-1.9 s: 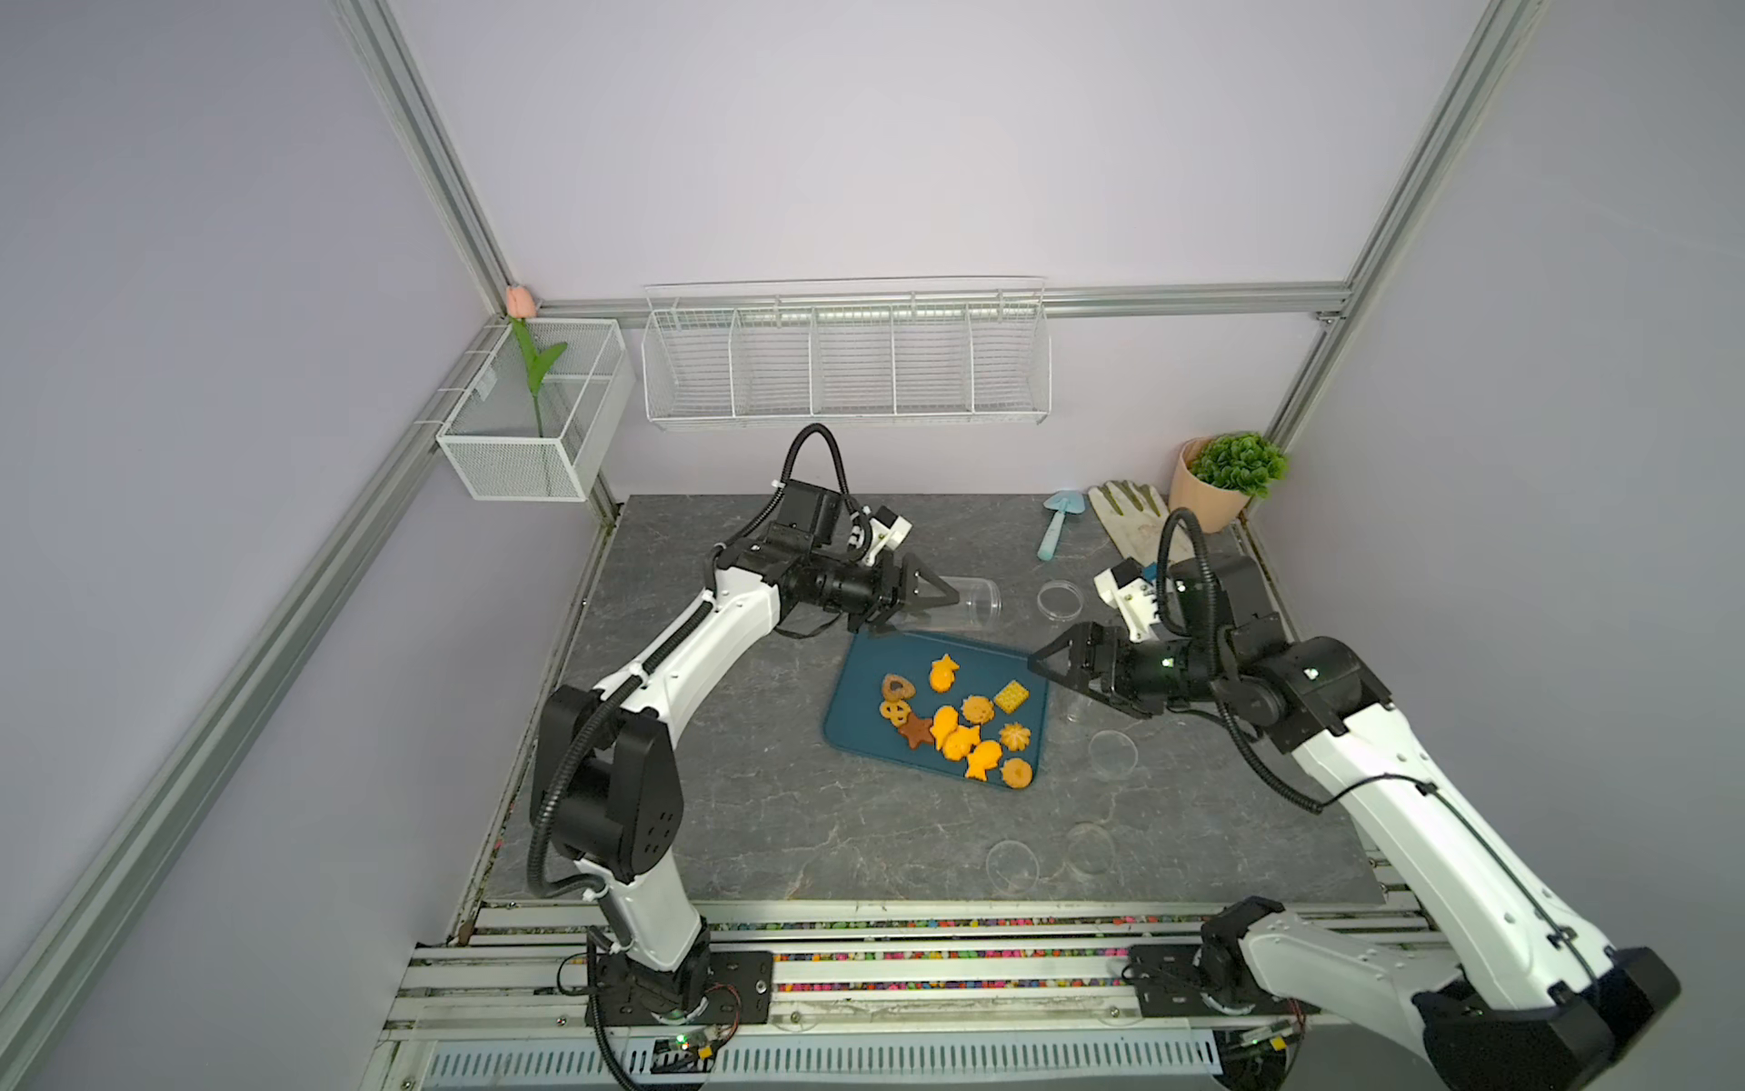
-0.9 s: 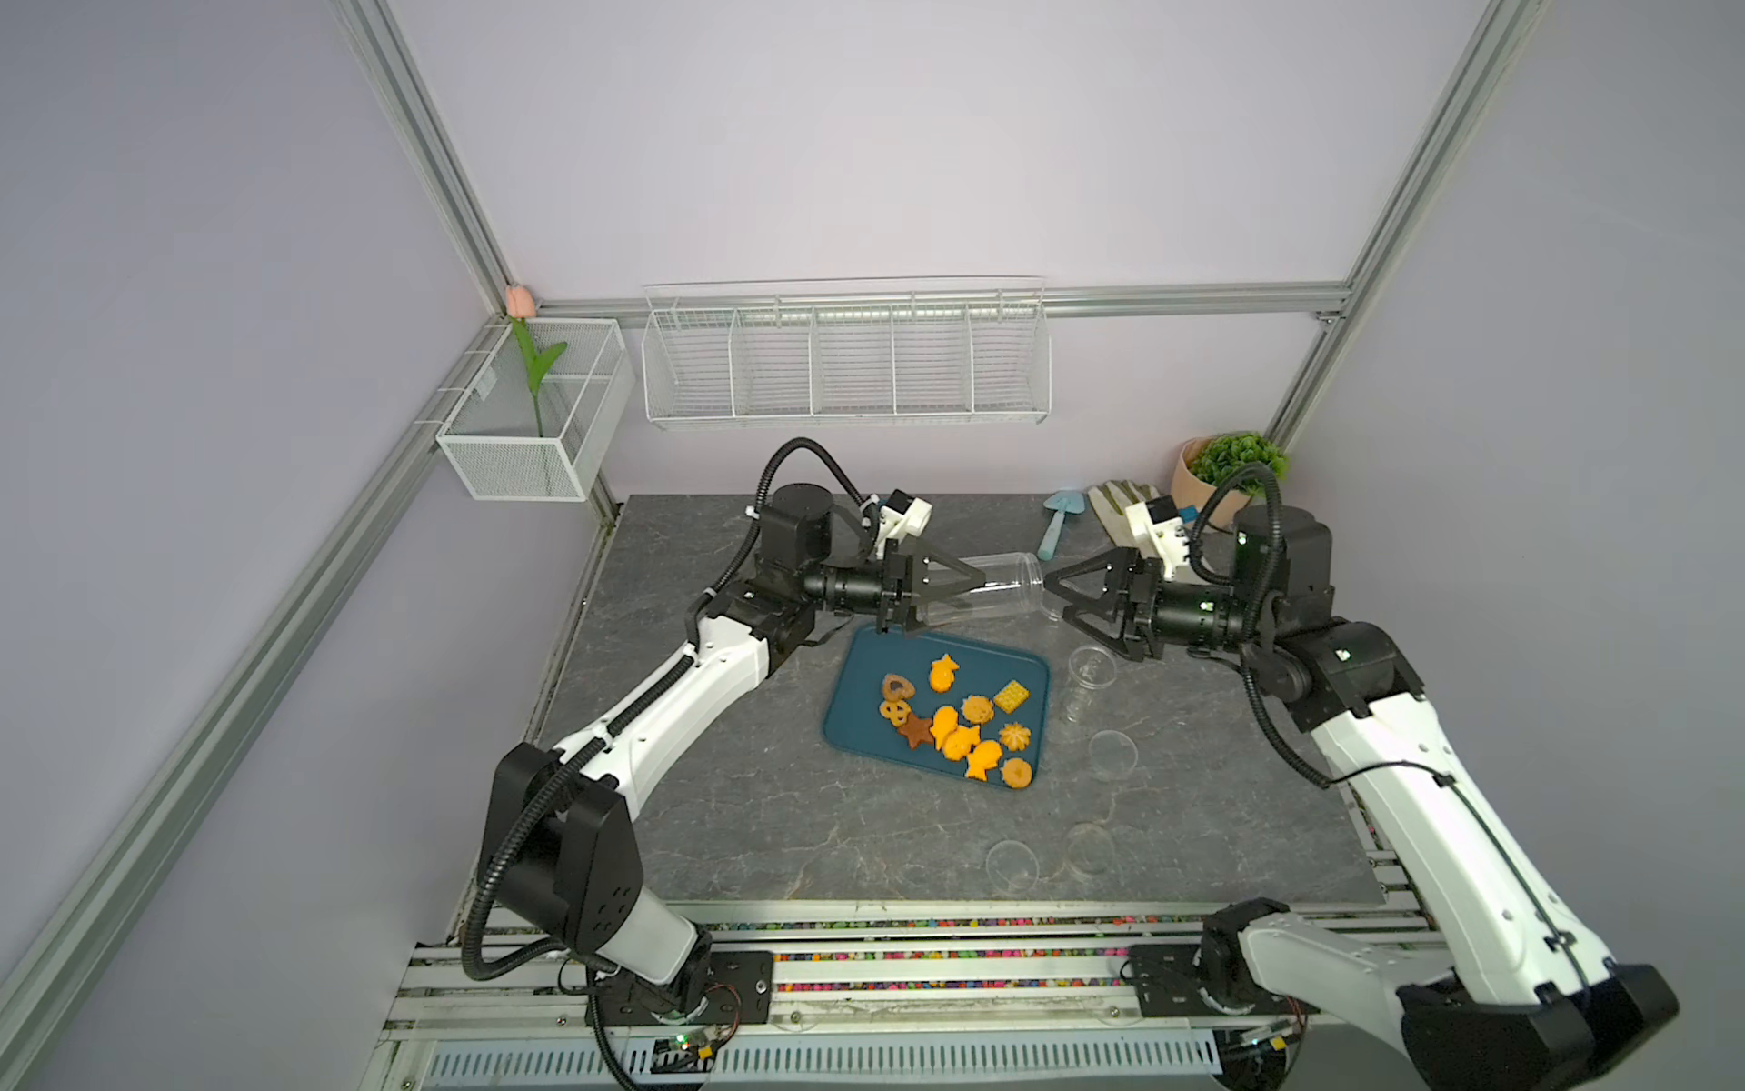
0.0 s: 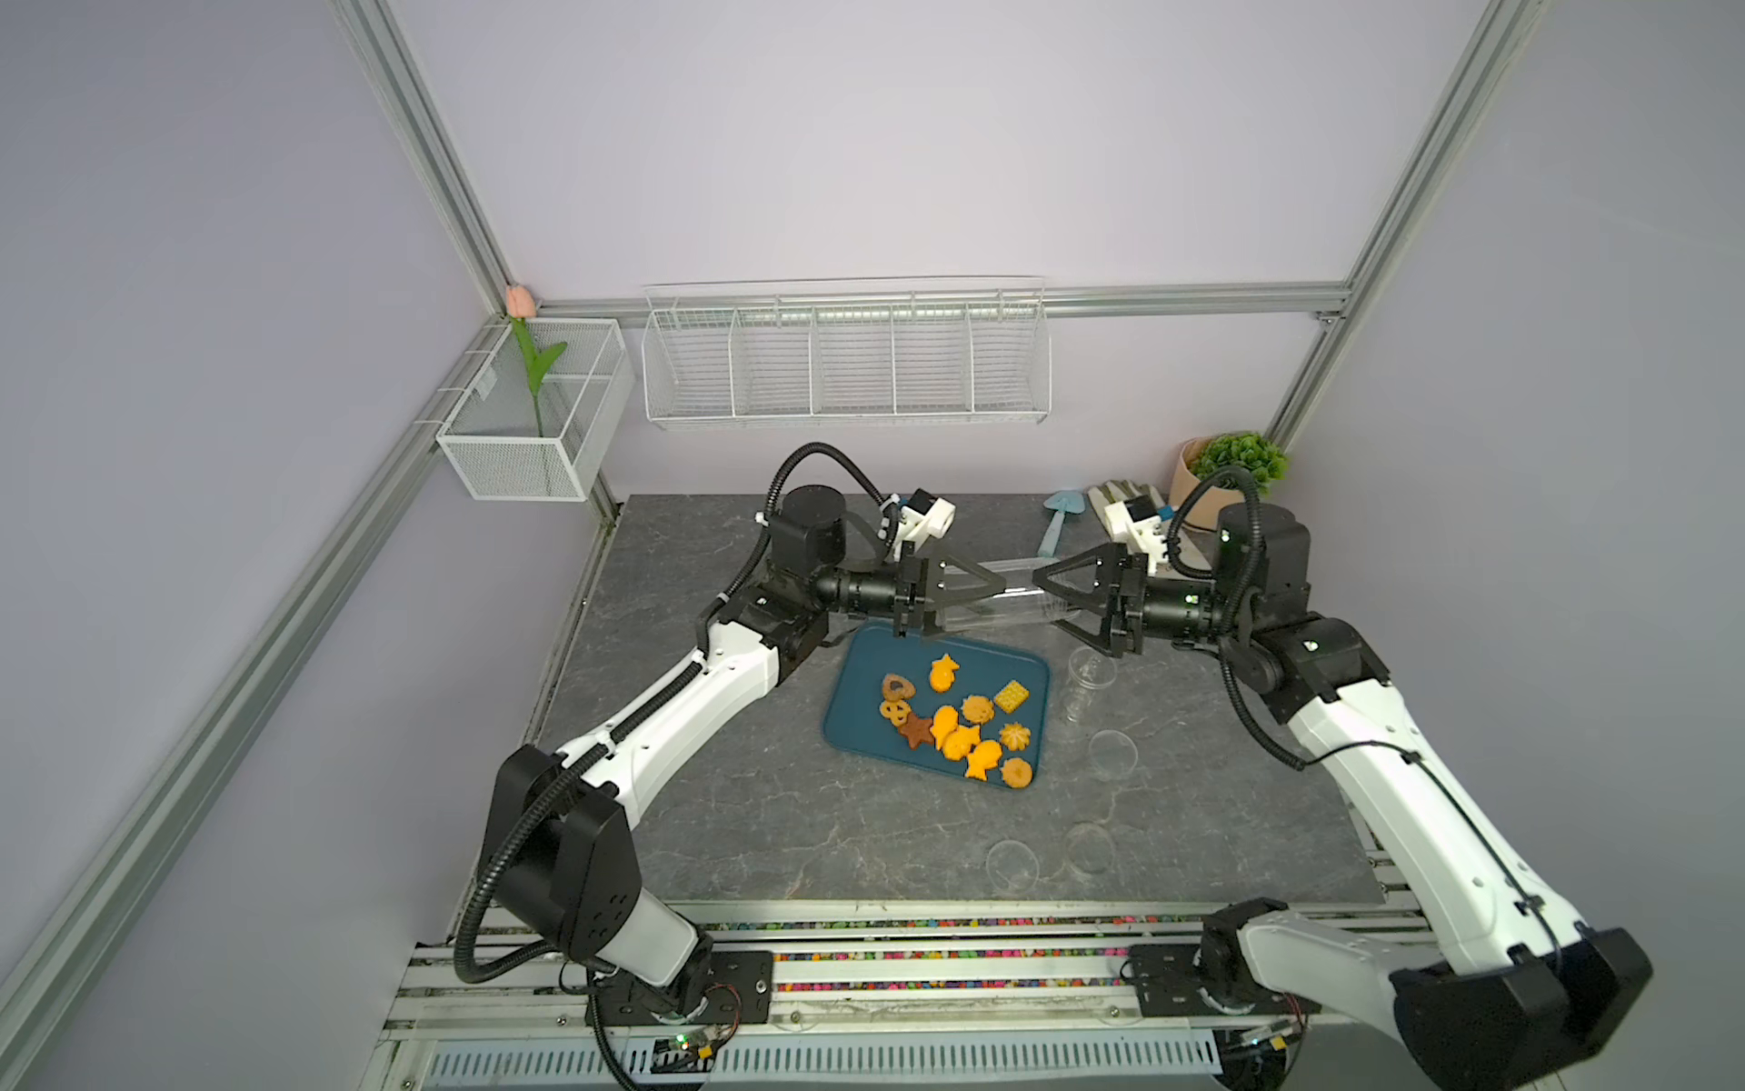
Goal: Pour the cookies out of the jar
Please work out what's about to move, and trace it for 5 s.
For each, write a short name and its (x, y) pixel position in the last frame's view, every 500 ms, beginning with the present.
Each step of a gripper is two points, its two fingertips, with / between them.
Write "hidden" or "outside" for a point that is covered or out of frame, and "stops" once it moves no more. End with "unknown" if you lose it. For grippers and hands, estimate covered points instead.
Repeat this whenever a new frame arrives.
clear plastic jar: (1006, 592) (1009, 598) (1012, 603) (1012, 603) (1010, 607) (1010, 610) (1013, 618) (1002, 630) (982, 647) (936, 684) (924, 740)
robot's left gripper: (993, 617)/(1003, 590) (1006, 624)/(1014, 597) (1008, 626)/(1016, 599) (1007, 628)/(1016, 602) (1000, 643)/(1016, 605) (966, 622)/(982, 584) (837, 600)/(887, 573) (798, 607)/(859, 584) (790, 608)/(853, 587) (778, 617)/(844, 597) (758, 654)/(826, 636)
robot's right gripper: (1032, 578)/(1043, 612) (1020, 567)/(1021, 606) (1020, 589)/(1020, 620) (1019, 595)/(1020, 621) (1022, 597)/(1023, 623) (1026, 601)/(1027, 628) (1027, 615)/(1032, 641) (1015, 622)/(1030, 641) (1000, 642)/(1029, 647) (937, 670)/(978, 654) (903, 746)/(944, 719)

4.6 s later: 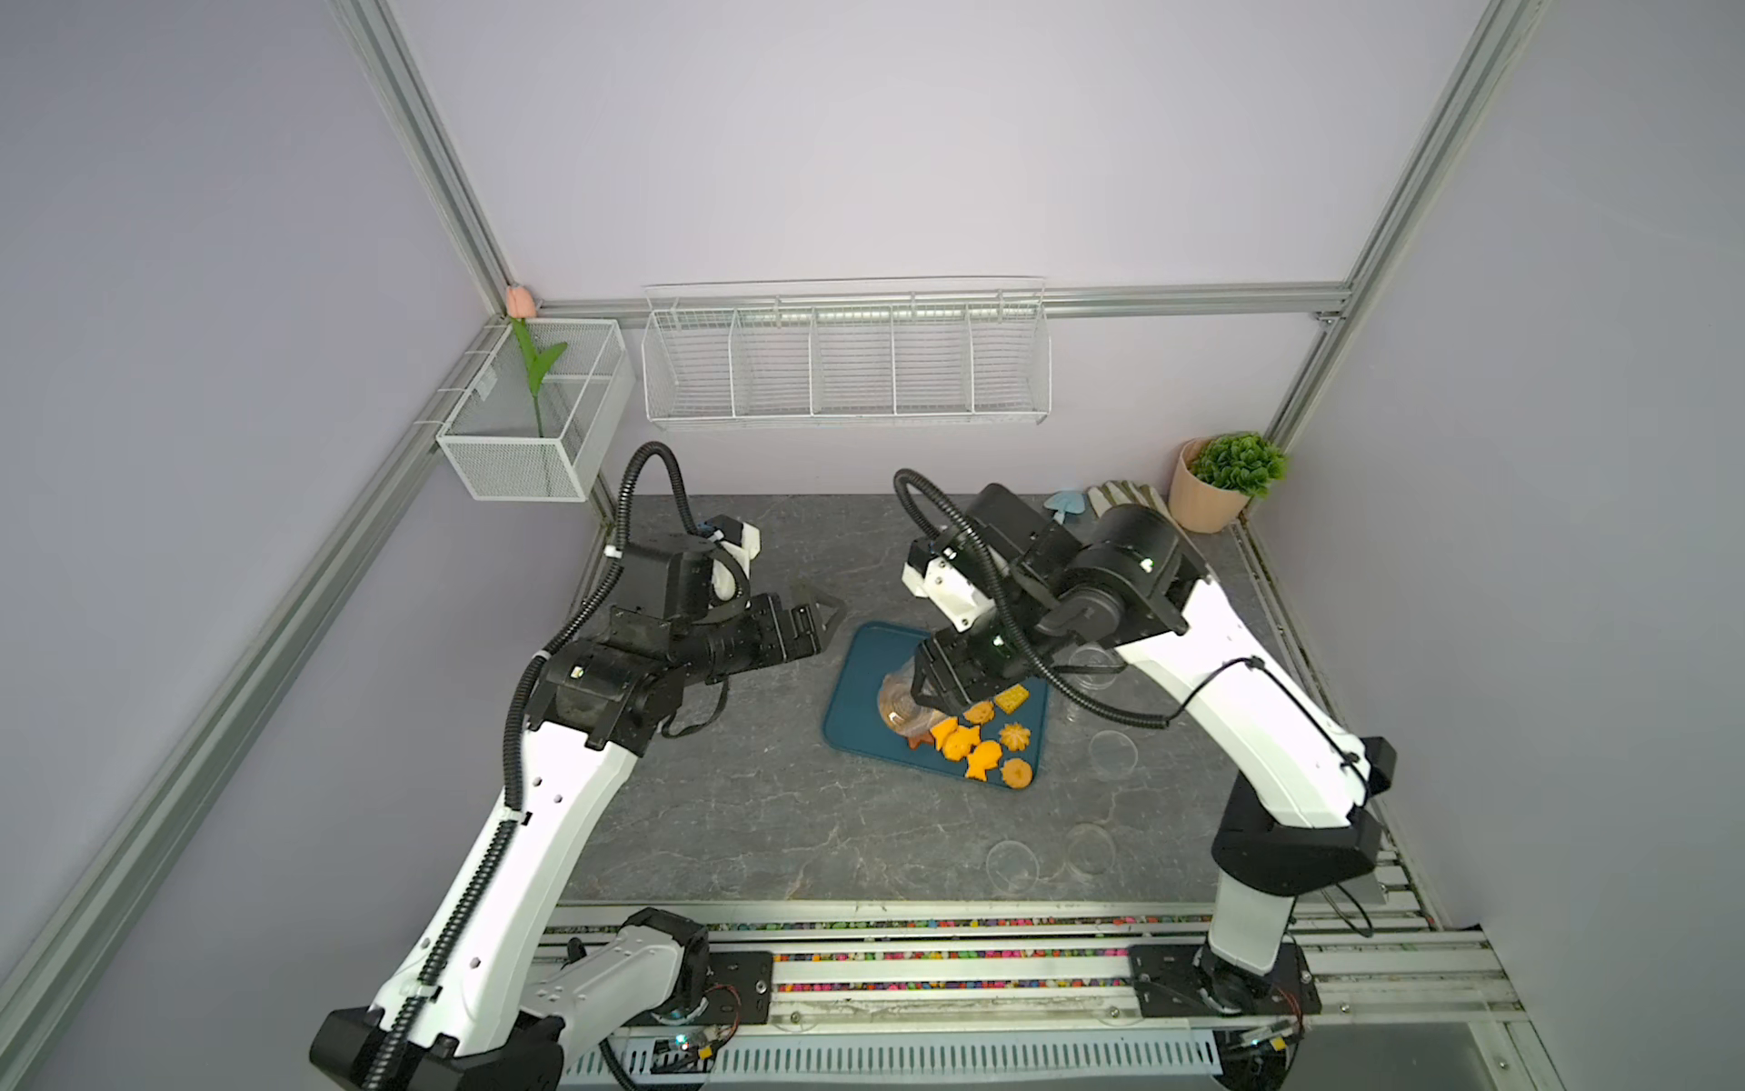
clear plastic jar: (922, 696) (925, 756) (954, 819) stops
robot's left gripper: (775, 627)/(842, 608) (752, 662)/(821, 645) (741, 714)/(811, 693) (741, 736)/(808, 709) (740, 742)/(807, 715) (740, 745)/(807, 719) (741, 745)/(809, 720) (741, 745)/(809, 720) (737, 742)/(805, 718) (720, 730)/(792, 706) (711, 718)/(784, 693)
robot's right gripper: (920, 694)/(961, 673) (904, 758)/(944, 730) (941, 826)/(979, 795) (943, 835)/(981, 808) (940, 832)/(977, 804) (933, 835)/(974, 804) (928, 839)/(979, 801) (926, 841)/(981, 800) (916, 819)/(973, 778) (916, 756)/(980, 715) (1003, 659)/(1070, 645)

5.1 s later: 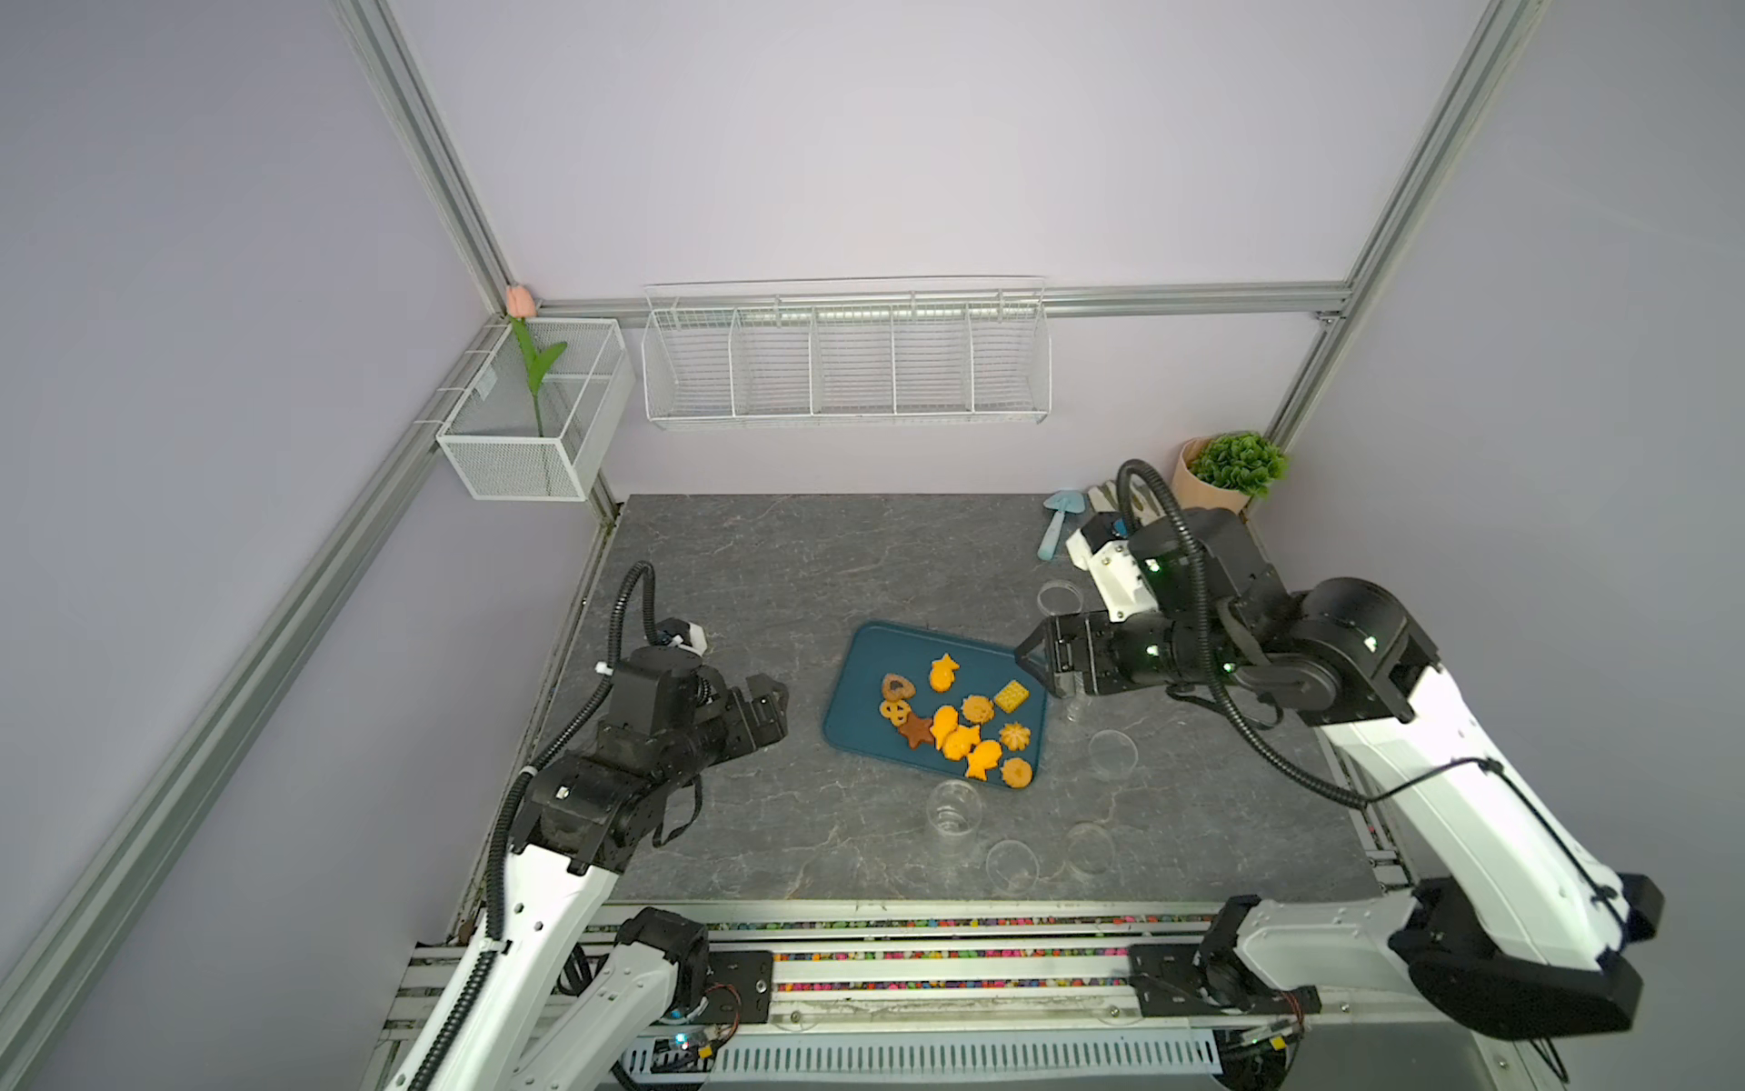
robot's left gripper: (709, 717)/(783, 691) (705, 716)/(778, 690) (698, 718)/(772, 691) (684, 717)/(761, 692) (684, 724)/(760, 702) (681, 699)/(759, 679) (668, 702)/(747, 680) (665, 689)/(743, 668) (646, 675)/(723, 657) (642, 661)/(718, 645) (653, 663)/(725, 650)
robot's right gripper: (1018, 655)/(1083, 647) (1059, 661)/(1115, 657) (1117, 667)/(1181, 667) (1144, 702)/(1215, 703) (1181, 712)/(1260, 716) (1176, 663)/(1248, 674) (1210, 643)/(1274, 668) stops

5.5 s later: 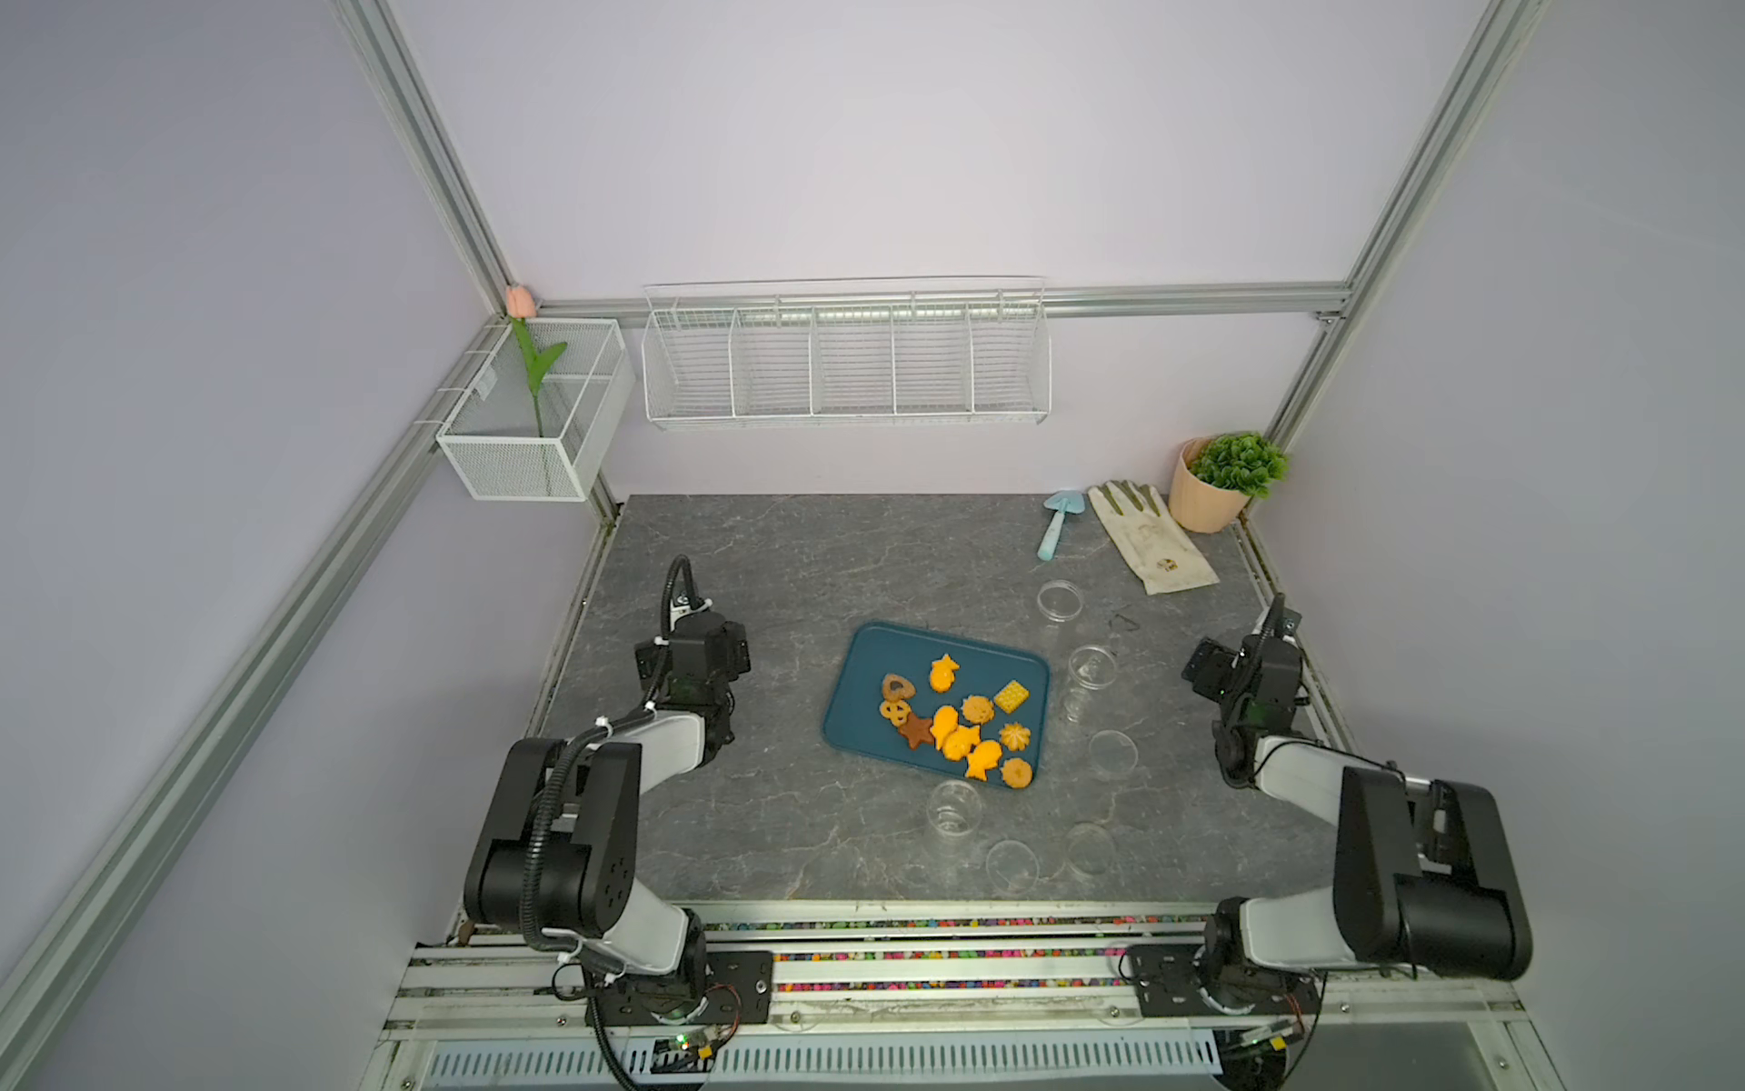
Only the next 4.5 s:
robot's right gripper: (1206, 643)/(1263, 670) (1183, 638)/(1240, 657) (1146, 637)/(1202, 643) (1142, 640)/(1198, 644) (1139, 648)/(1196, 649) stops

